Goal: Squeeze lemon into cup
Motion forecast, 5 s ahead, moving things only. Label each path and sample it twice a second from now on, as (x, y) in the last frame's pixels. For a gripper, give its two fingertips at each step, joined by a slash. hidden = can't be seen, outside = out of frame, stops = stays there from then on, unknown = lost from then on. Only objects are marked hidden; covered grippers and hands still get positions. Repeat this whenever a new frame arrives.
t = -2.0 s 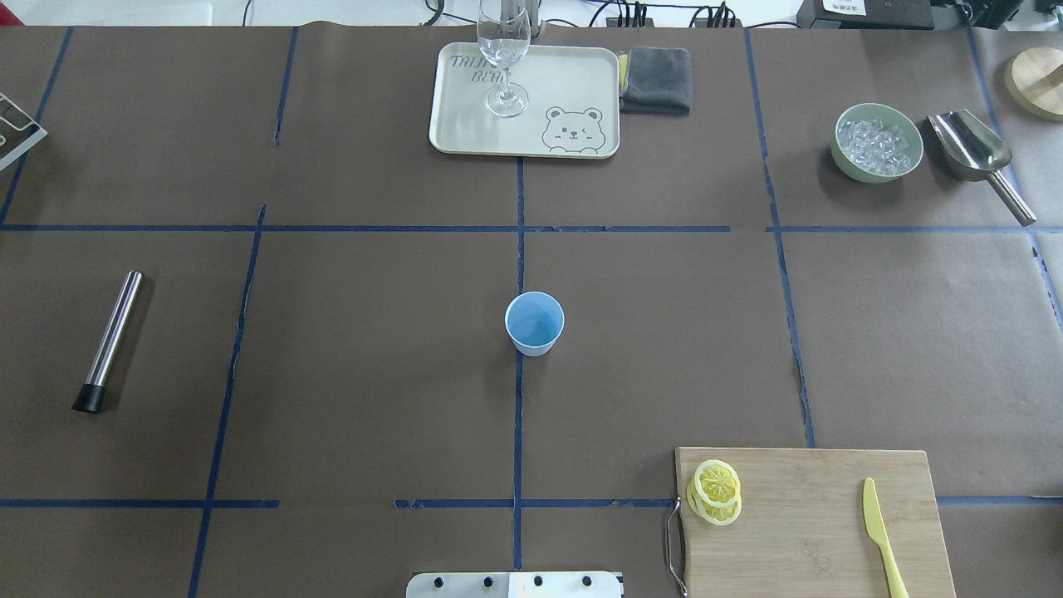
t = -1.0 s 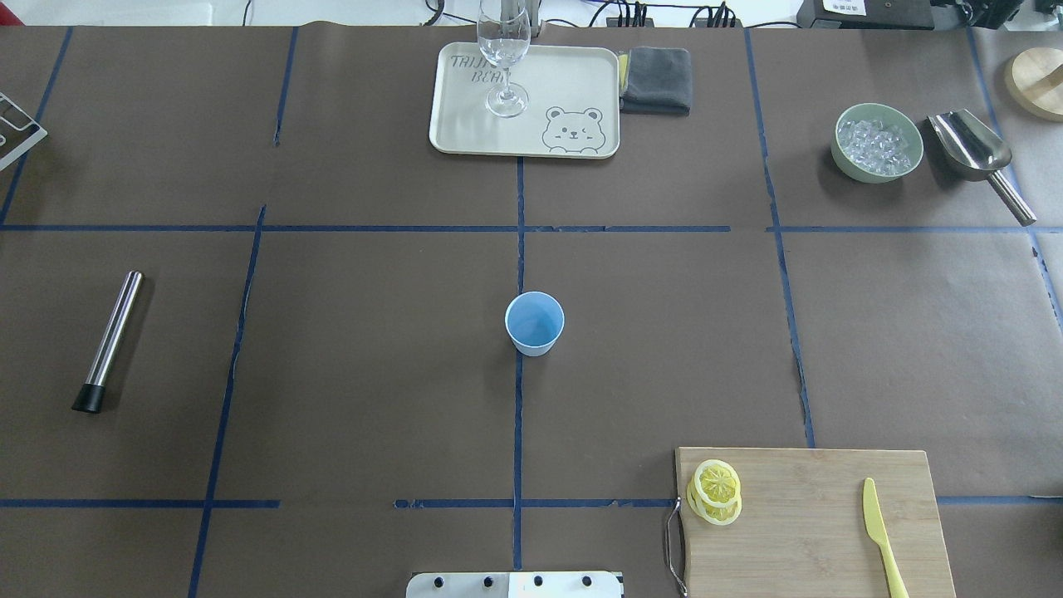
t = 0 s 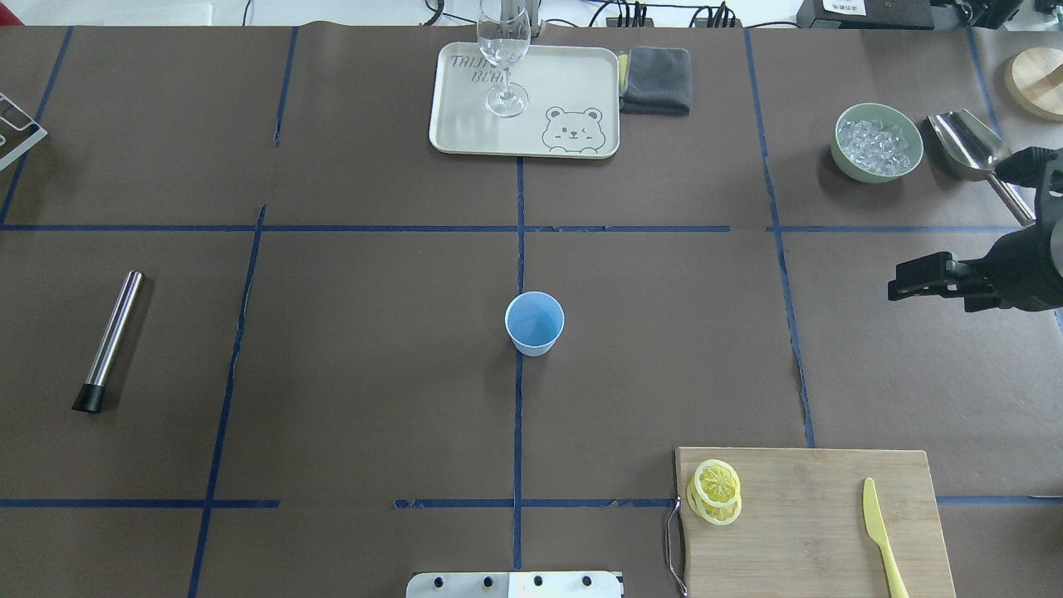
robot's right gripper: (890, 290)/(961, 300) (809, 371)/(882, 380) (749, 432)/(821, 434) (698, 456)/(767, 459) (689, 476)/(758, 478) (689, 490)/(756, 491) (684, 496)/(750, 496) (683, 495)/(749, 495) (683, 491)/(750, 492) stops

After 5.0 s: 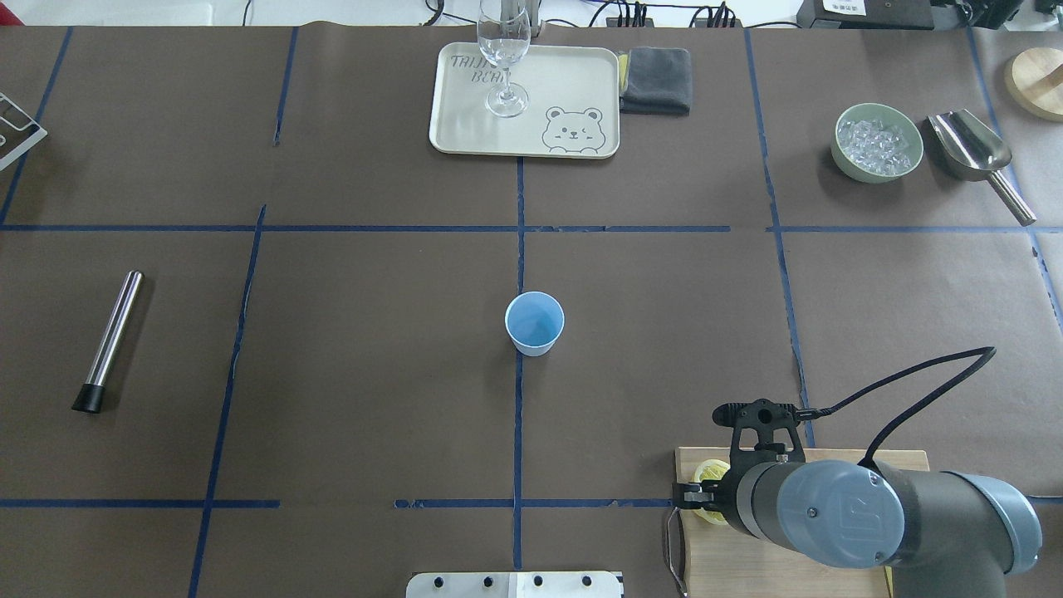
lemon slice: (716, 482) (716, 482) (717, 478) (717, 468) (716, 456) (708, 421) (666, 375) (605, 328) (564, 308) hidden hidden
lemon slice: (713, 493) (713, 493) (716, 492) (716, 484) (714, 473) (706, 442) (652, 410) (565, 385) (548, 380) stops
robot's right gripper: (689, 490)/(741, 490) (691, 490)/(737, 490) (694, 486)/(733, 487) (694, 481)/(729, 482) (692, 472)/(727, 473) (687, 436)/(722, 439) (640, 392)/(678, 397) (583, 344)/(620, 349) (538, 302)/(572, 307) (519, 291)/(551, 296) (518, 296)/(556, 303)

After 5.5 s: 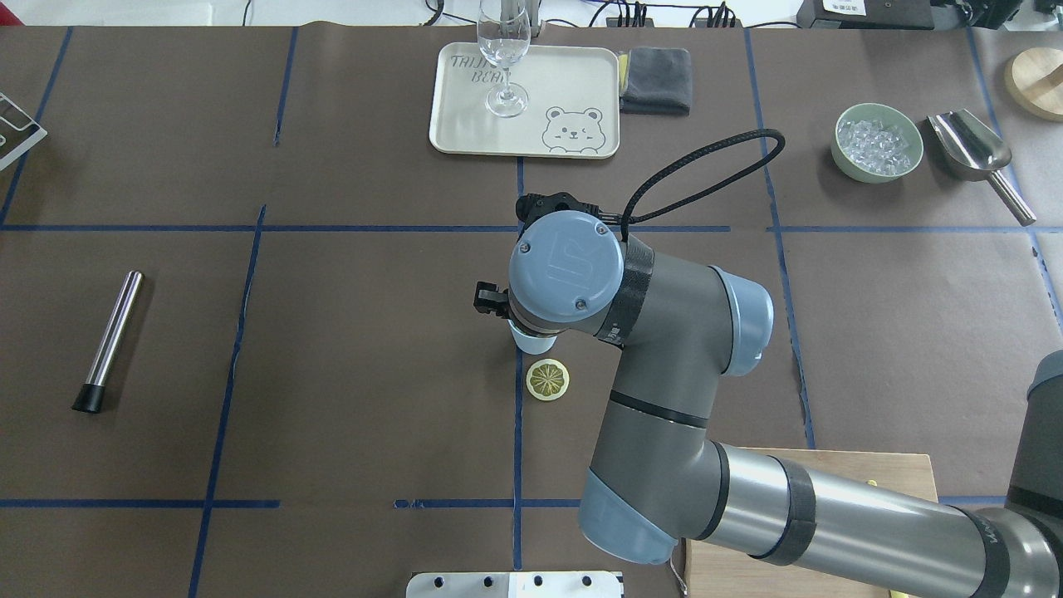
robot's left gripper: outside outside outside outside outside outside/(12, 205) (20, 248)/(83, 259) (66, 279)/(125, 291) (77, 297)/(133, 309) stops
robot's right gripper: (508, 310)/(560, 319) (499, 309)/(567, 320) (554, 252)/(624, 262) (704, 190)/(776, 180) (861, 159)/(935, 143) (954, 153)/(1030, 139) (1006, 162)/outside (1015, 154)/outside (1009, 155)/outside stops

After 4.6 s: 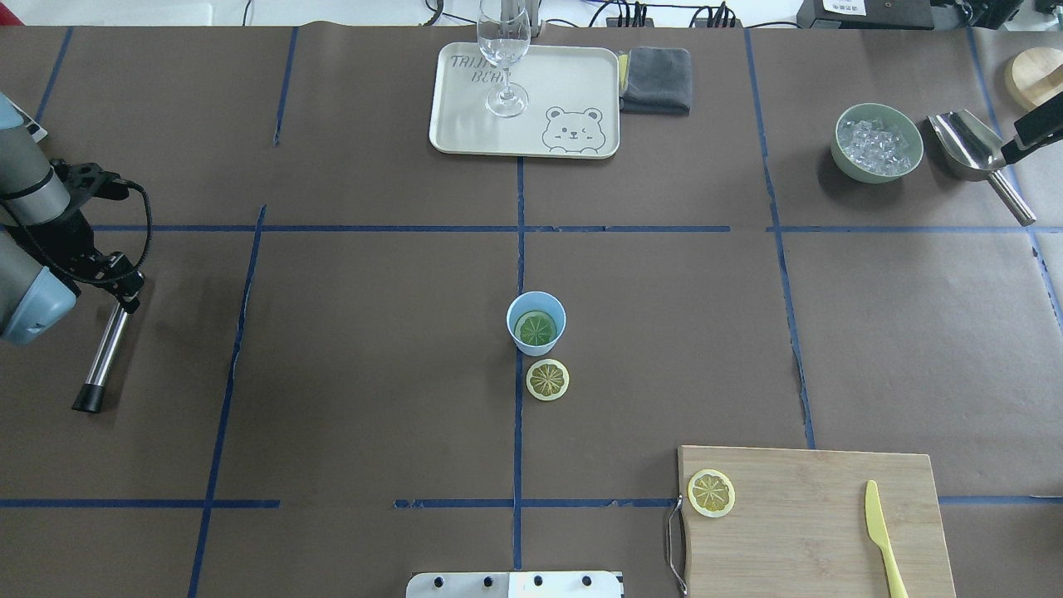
steel muddler with black tip: (110, 342) (110, 342) (110, 342) (108, 342) (111, 336) (122, 273) (197, 221) (286, 178) (374, 136) (453, 166) (494, 199)
robot's left gripper: (77, 301)/(132, 312) (80, 300)/(137, 309) (88, 306)/(145, 314) (100, 314)/(138, 319) (115, 311)/(133, 314) (129, 251)/(147, 257) (172, 153)/(193, 161) (250, 85)/(271, 95) (368, 101)/(388, 110) (457, 146)/(478, 154) (480, 172)/(503, 179)
robot's right gripper: (1008, 154)/outside (1008, 154)/outside (1008, 154)/outside (1008, 154)/outside (1008, 154)/outside (1007, 151)/outside (1009, 154)/outside (1017, 153)/outside (1033, 149)/outside (1048, 153)/outside (1058, 161)/outside

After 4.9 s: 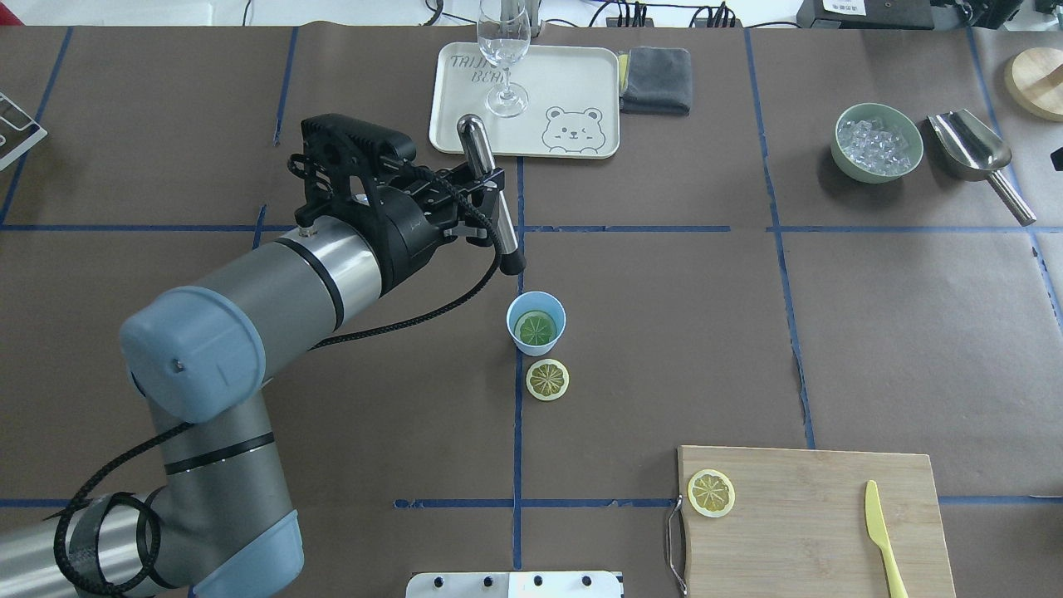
steel muddler with black tip: (492, 194) (507, 218) (525, 242) (525, 257) (535, 286) (542, 300) (546, 298) (540, 259) (521, 206) (442, 150) (308, 110)
robot's left gripper: (481, 170)/(502, 177) (496, 197)/(519, 203) (517, 220)/(539, 227) (515, 233)/(536, 240) (528, 270)/(548, 278) (533, 284)/(552, 291) (539, 277)/(559, 285) (531, 238)/(552, 245) (512, 185)/(533, 192) (436, 125)/(455, 133) (298, 78)/(317, 85)
robot's right gripper: (1057, 160)/outside (1061, 162)/outside outside outside outside outside outside outside outside outside outside

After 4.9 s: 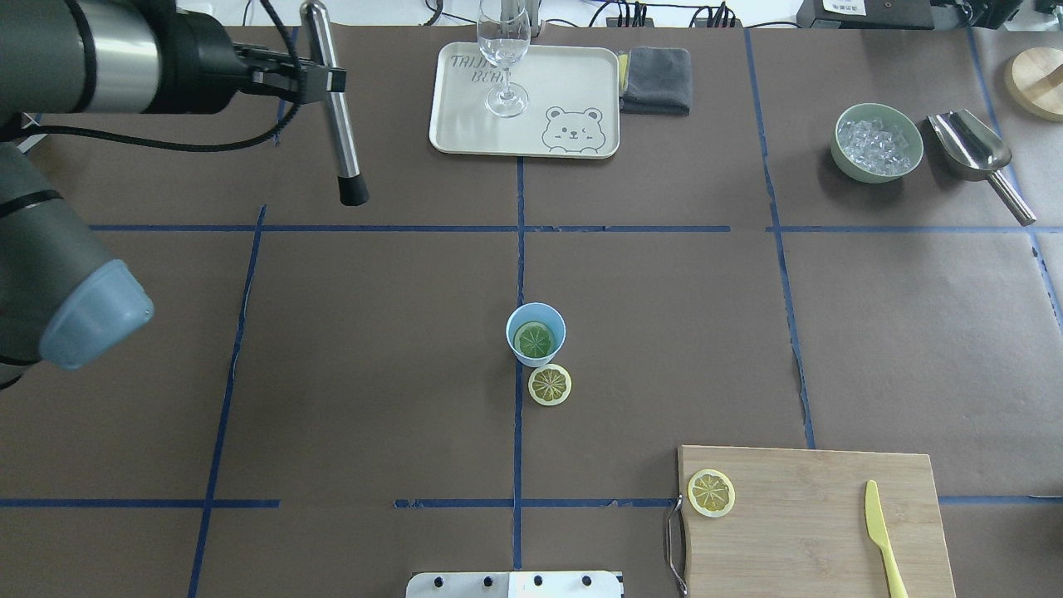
steel muddler with black tip: (334, 103) (232, 130) (162, 164) (86, 230) (143, 301) (149, 332) (143, 340) stops
robot's left gripper: (328, 78)/(347, 85) (205, 101)/(224, 106) (110, 131)/(134, 136) (59, 197)/(85, 199) (143, 274)/(165, 276) (150, 306)/(171, 309) (140, 315)/(161, 317) (141, 315)/(162, 317) (117, 300)/(172, 307) (67, 220)/(139, 232) outside

